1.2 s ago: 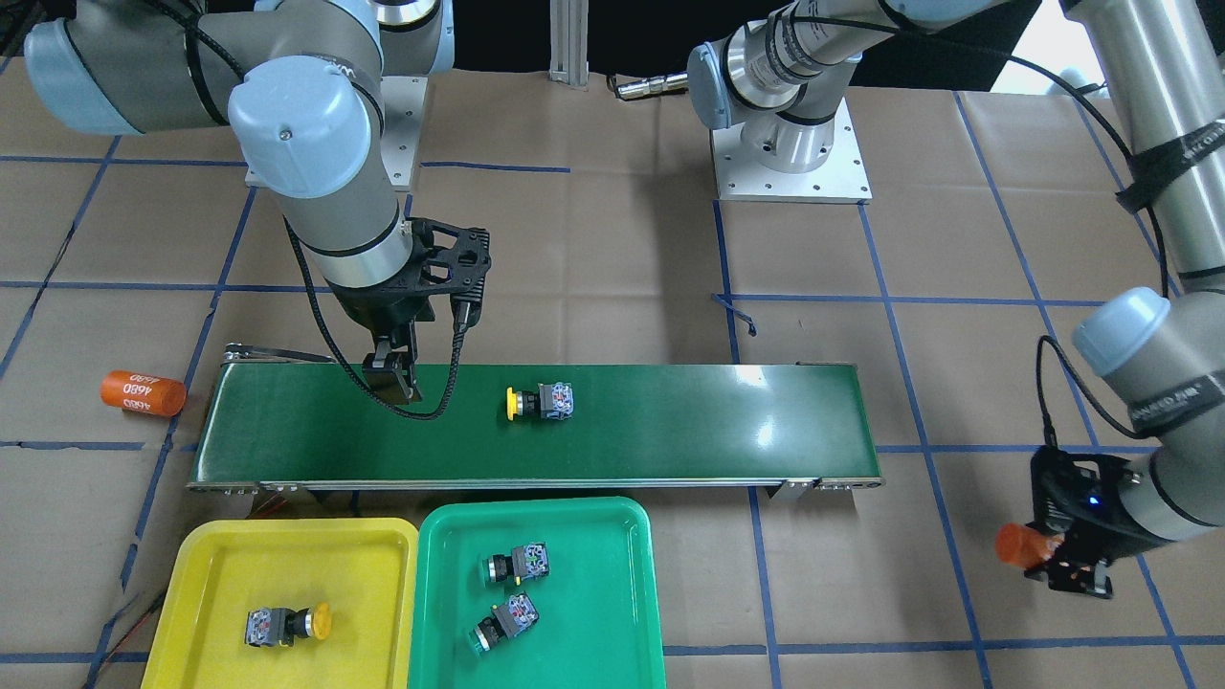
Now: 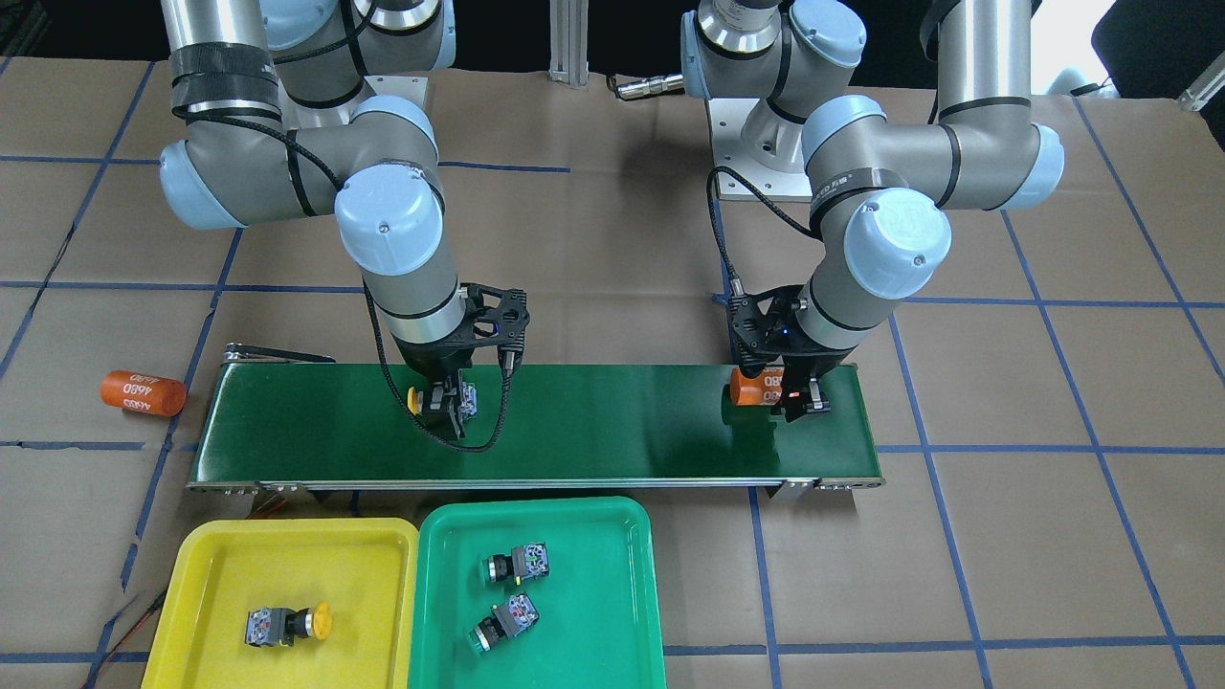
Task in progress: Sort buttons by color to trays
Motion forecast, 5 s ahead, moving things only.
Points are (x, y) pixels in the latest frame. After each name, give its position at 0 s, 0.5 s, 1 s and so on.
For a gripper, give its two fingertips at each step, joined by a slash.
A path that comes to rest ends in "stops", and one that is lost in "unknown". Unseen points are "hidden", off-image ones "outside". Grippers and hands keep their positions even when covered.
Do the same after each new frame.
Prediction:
yellow push button: (442, 400) (399, 405) (354, 425) (307, 478) (276, 548) (285, 659) (295, 671) stops
orange cylinder with white numbers: (764, 387) (728, 409) (691, 422) (649, 414) (608, 409) (568, 415) (523, 417) (480, 417) (440, 417) (399, 417) (358, 415)
robot's left gripper: (775, 408)/(766, 368) (794, 423)/(774, 357) (825, 370)/(774, 310) (845, 279)/(765, 250) (861, 246)/(775, 239) (861, 232)/(774, 228) stops
robot's right gripper: (463, 369)/(456, 433) (416, 383)/(407, 438) (372, 399)/(368, 427) (318, 417)/(310, 448) (288, 551)/(277, 590) (296, 647)/(289, 687) (289, 629)/outside (267, 542)/(220, 642) (270, 402)/(170, 471) (289, 282)/(174, 299) (312, 229)/(210, 219)

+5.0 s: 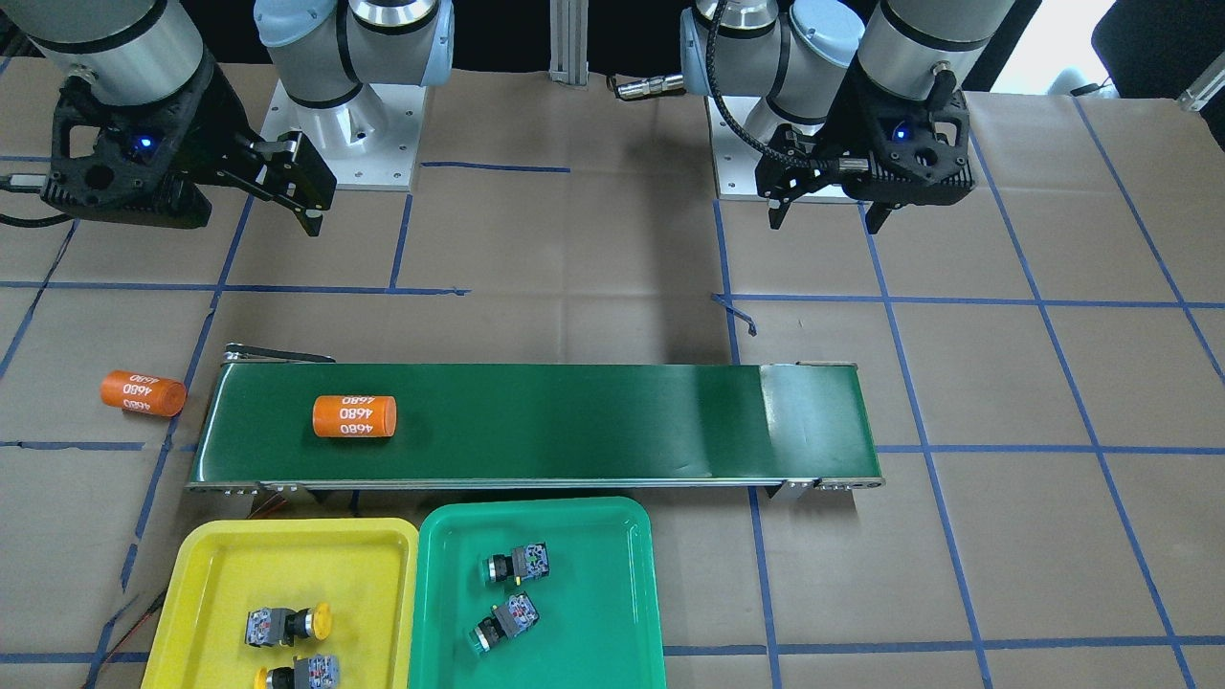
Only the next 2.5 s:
orange cylinder with white numbers: (354, 415) (311, 415) (267, 415) (221, 415) (169, 437) (117, 458)
robot's right gripper: (313, 230)/(210, 220) (314, 251)/(213, 240) (322, 257)/(222, 248) stops

